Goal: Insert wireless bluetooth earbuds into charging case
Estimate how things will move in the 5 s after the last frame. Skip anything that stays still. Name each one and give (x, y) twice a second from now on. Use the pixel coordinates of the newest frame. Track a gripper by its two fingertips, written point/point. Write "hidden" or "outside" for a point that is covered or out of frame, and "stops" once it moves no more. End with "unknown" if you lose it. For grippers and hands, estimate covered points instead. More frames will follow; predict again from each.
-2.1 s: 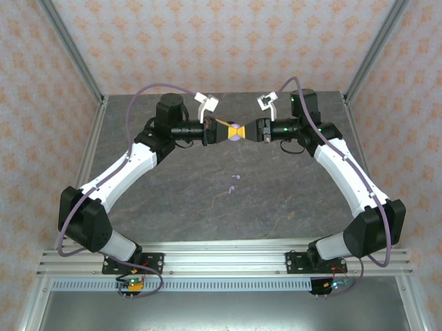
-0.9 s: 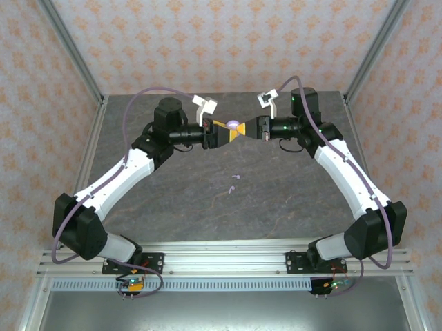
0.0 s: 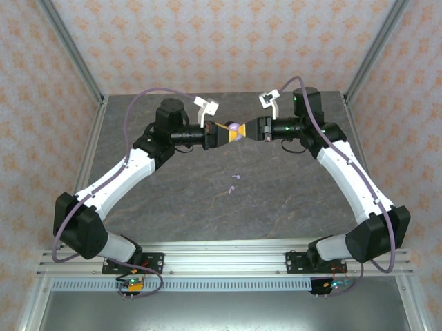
purple earbud charging case: (235, 132) (235, 134) (233, 130) (235, 131) (232, 140) (231, 147) (231, 148) (231, 148) (233, 150) (231, 148) (227, 148)
left gripper: (238, 134)/(232, 130) (238, 136)/(233, 132) (240, 135)/(232, 130) (241, 136)/(233, 130) (237, 144)/(228, 136) (237, 151)/(229, 141) (237, 152)/(229, 141) (236, 153)/(229, 142) (237, 156)/(228, 146) (235, 155)/(225, 146) (232, 154)/(221, 145)
right gripper: (237, 130)/(238, 132) (238, 132)/(238, 134) (235, 129)/(237, 132) (237, 130)/(238, 132) (240, 136)/(241, 138) (237, 144)/(239, 147) (234, 147)/(236, 149) (234, 144)/(236, 147) (238, 137)/(239, 141) (252, 127)/(253, 131) (244, 154)/(248, 160)

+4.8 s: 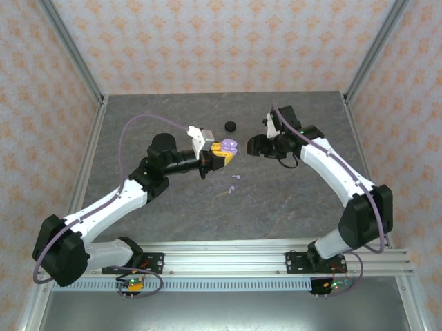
right gripper: (248, 146)/(250, 152) (239, 167)/(246, 172) (234, 179)/(241, 181) (236, 178)/(242, 179) (234, 175)/(240, 176) (230, 171)/(238, 172) (229, 171)/(237, 170) (230, 174)/(239, 173) (232, 175)/(239, 174) stops

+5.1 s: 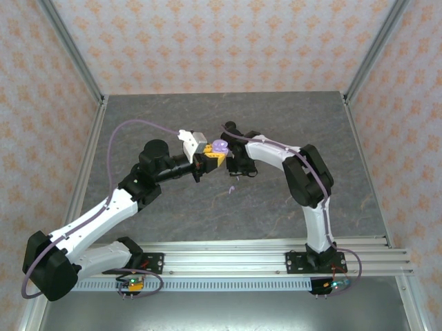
purple wireless earbud: (238, 177) (243, 168) (239, 148) (235, 139) (226, 142) (223, 143) (223, 143) (224, 143) (225, 144) hidden hidden
right gripper: (235, 174)/(239, 174) (241, 164)/(244, 166) (237, 143)/(240, 146) (233, 134)/(235, 137) (225, 138)/(227, 141) (221, 140)/(223, 142) (222, 139)/(224, 142) (223, 139)/(225, 142) (224, 141)/(226, 143) (239, 144)/(241, 148) (251, 170)/(255, 171)

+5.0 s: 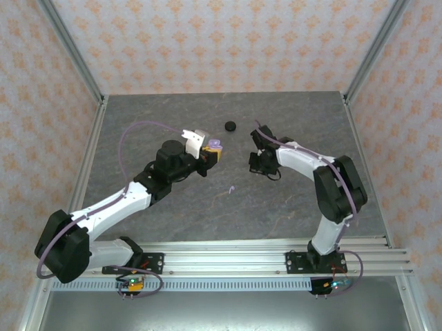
purple earbud charging case: (215, 146) (214, 148) (214, 148) (214, 148) (214, 148) (215, 148) (216, 151) (218, 152) (219, 152) (221, 152) (223, 152)
purple wireless earbud: hidden (256, 177) (256, 177) (256, 176) (255, 176) (255, 176) (248, 163) (241, 146) (237, 146) (232, 146) (228, 146)
left gripper: (222, 150)/(209, 147) (221, 151)/(208, 148) (221, 151)/(208, 148) (221, 151)/(208, 148) (221, 151)/(208, 149) (222, 152)/(209, 149) (223, 154)/(210, 152) (224, 156)/(211, 153) (226, 156)/(213, 152) (228, 156)/(215, 152) (230, 156)/(217, 151)
right gripper: (251, 170)/(256, 171) (252, 173)/(258, 174) (251, 173)/(259, 173) (252, 174)/(259, 174) (252, 173)/(258, 174) (253, 173)/(257, 174) (246, 159)/(249, 161) (240, 141)/(242, 144) (236, 142)/(237, 144) (231, 142)/(233, 145) (227, 142)/(229, 145)

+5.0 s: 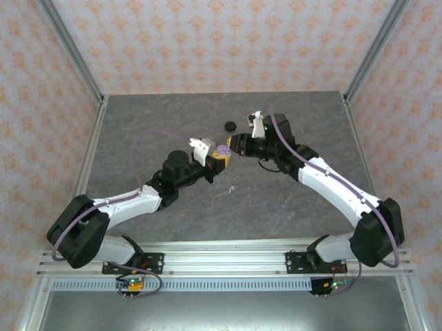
purple earbud charging case: (223, 152) (224, 149) (224, 149) (224, 149) (221, 151) (215, 152) (211, 152) stops
purple wireless earbud: (228, 146) (226, 147) hidden hidden (222, 152) (217, 152) (214, 152) stops
left gripper: (230, 156)/(217, 151) (230, 154)/(217, 149) (230, 154)/(217, 148) (230, 154)/(217, 149) (227, 155)/(214, 152) (221, 157)/(208, 153) (218, 157)/(205, 153) stops
right gripper: (227, 142)/(229, 145) (226, 143)/(228, 146) (225, 144)/(227, 147) (225, 145)/(227, 149) (231, 144)/(233, 149) (234, 162)/(238, 166) (236, 180)/(242, 183) (236, 188)/(243, 191) (234, 188)/(241, 190) (231, 188)/(239, 189) (228, 187)/(236, 188)

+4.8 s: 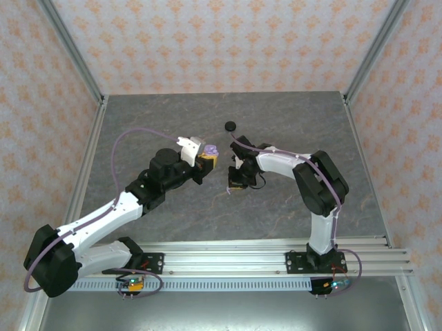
purple wireless earbud: (229, 190) (228, 190) (228, 190) (228, 190) (228, 190) (228, 190) (228, 190) (228, 190) (232, 179) (235, 165) (231, 150)
right gripper: (229, 188)/(237, 189) (227, 185)/(235, 187) (226, 185)/(234, 184) (224, 187)/(233, 184) (223, 190)/(232, 187) (224, 191)/(231, 188) (226, 190)/(230, 188) (225, 189)/(229, 187) (231, 177)/(234, 177) (234, 161)/(237, 163) (230, 145)/(232, 148)

